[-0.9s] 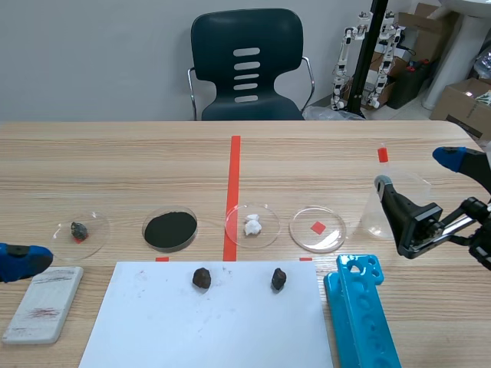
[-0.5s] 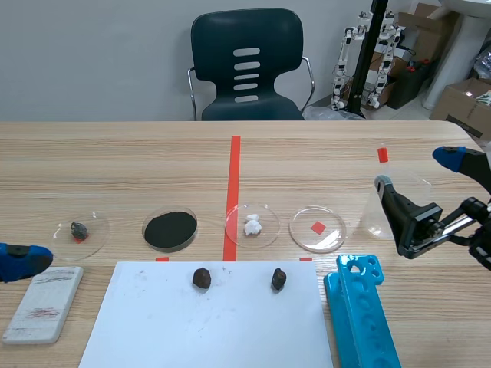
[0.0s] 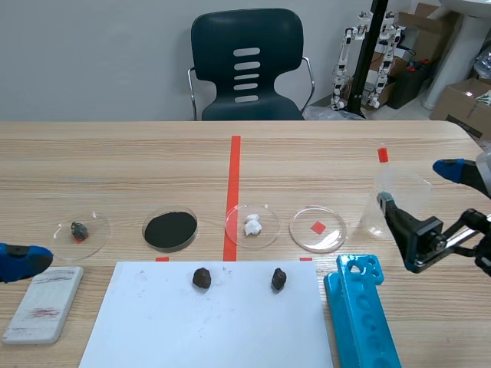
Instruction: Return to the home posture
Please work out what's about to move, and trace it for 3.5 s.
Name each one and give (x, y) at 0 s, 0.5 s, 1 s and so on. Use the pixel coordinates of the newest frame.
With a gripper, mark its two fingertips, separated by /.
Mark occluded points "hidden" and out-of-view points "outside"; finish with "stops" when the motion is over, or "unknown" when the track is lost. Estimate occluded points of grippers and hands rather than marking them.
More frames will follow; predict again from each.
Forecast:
robot's right gripper: (388, 200)/(440, 172) (396, 232)/(448, 192) (405, 209)/(465, 162) (414, 204)/(470, 145) stops

